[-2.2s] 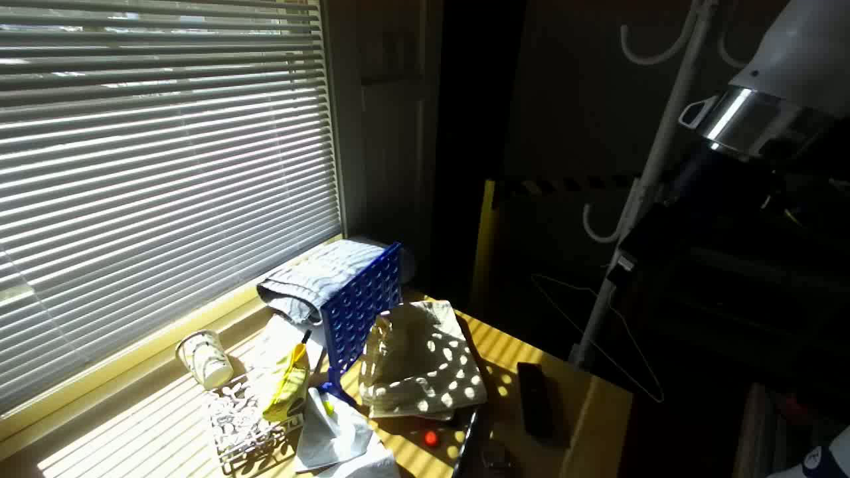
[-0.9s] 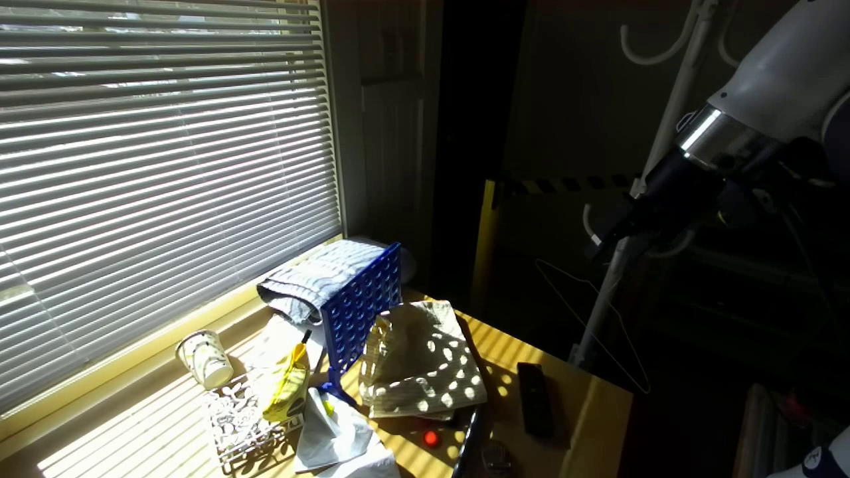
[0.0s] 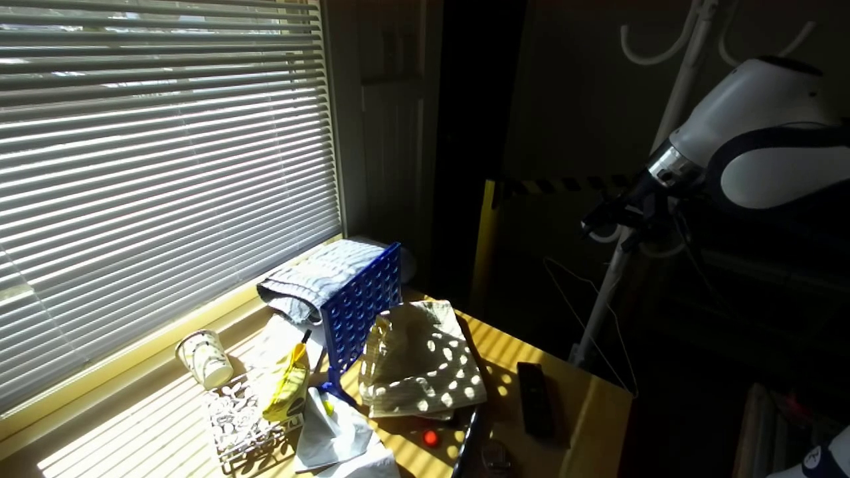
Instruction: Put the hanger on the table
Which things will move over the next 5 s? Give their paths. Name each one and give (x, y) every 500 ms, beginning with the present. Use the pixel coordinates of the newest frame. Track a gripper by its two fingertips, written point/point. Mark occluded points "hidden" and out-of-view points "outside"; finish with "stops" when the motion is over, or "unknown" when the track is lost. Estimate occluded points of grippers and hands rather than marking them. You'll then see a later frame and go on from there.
robot gripper: (580, 226)/(590, 232) (591, 237)/(599, 244) (601, 250)/(609, 258) (598, 255)/(607, 263) (594, 279)/(603, 286) (593, 295)/(603, 301) (591, 303)/(602, 308) (592, 305)/(603, 312) stops

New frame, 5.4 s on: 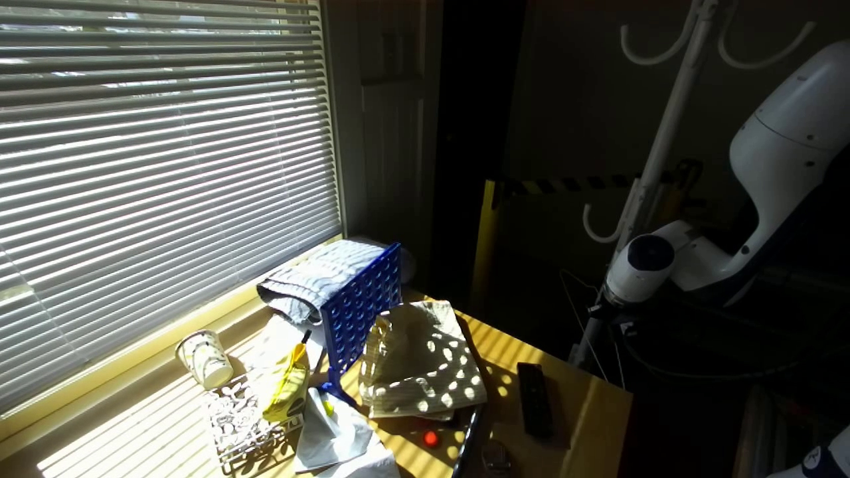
robot gripper: (587, 309)/(598, 317) (586, 307)/(596, 315) (587, 302)/(598, 310) (593, 305)/(602, 313) (597, 304)/(607, 312) (601, 303)/(611, 311) (598, 305)/(606, 312) (599, 303)/(604, 308) (601, 300)/(605, 304) (597, 305)/(601, 309) (592, 312)/(596, 316)

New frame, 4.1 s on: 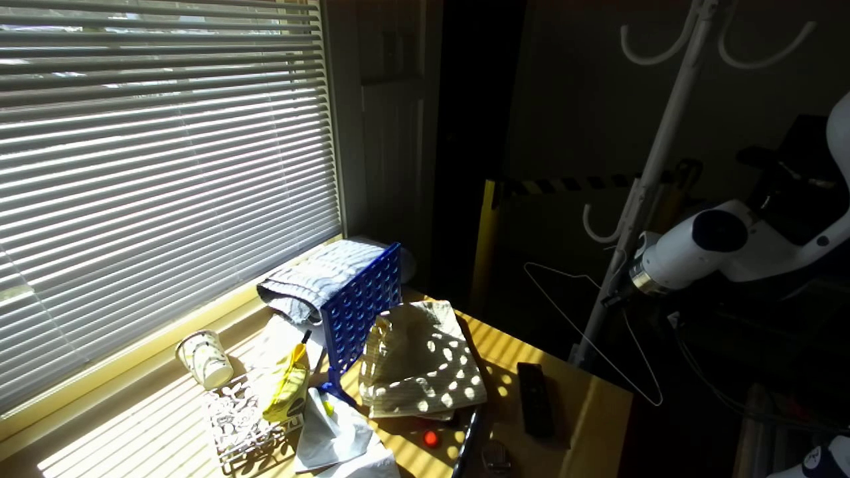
white wire hanger: (598, 323) (591, 326) (582, 332) (562, 356) (547, 385) (520, 384) (497, 375) (489, 380) (493, 390) (501, 393) (509, 395)
robot gripper: (602, 300)/(606, 304) (596, 307)/(600, 311) (589, 316)/(593, 320) (574, 341)/(579, 345) (550, 372)/(555, 376) (520, 368)/(525, 373) (495, 357)/(500, 362) (476, 349)/(482, 355) (465, 342)/(479, 348) (464, 325)/(492, 333) (480, 299)/(515, 306)

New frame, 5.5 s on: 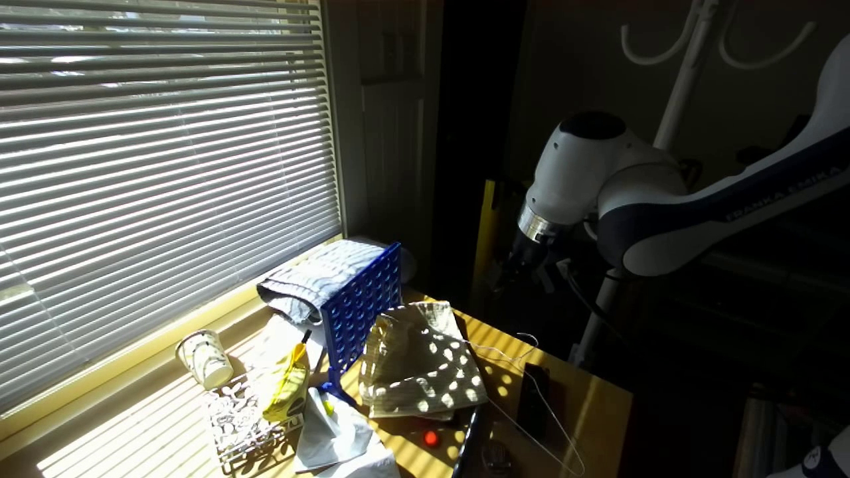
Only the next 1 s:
robot gripper: (491, 288)/(533, 295) (500, 287)/(543, 290) (510, 283)/(552, 285)

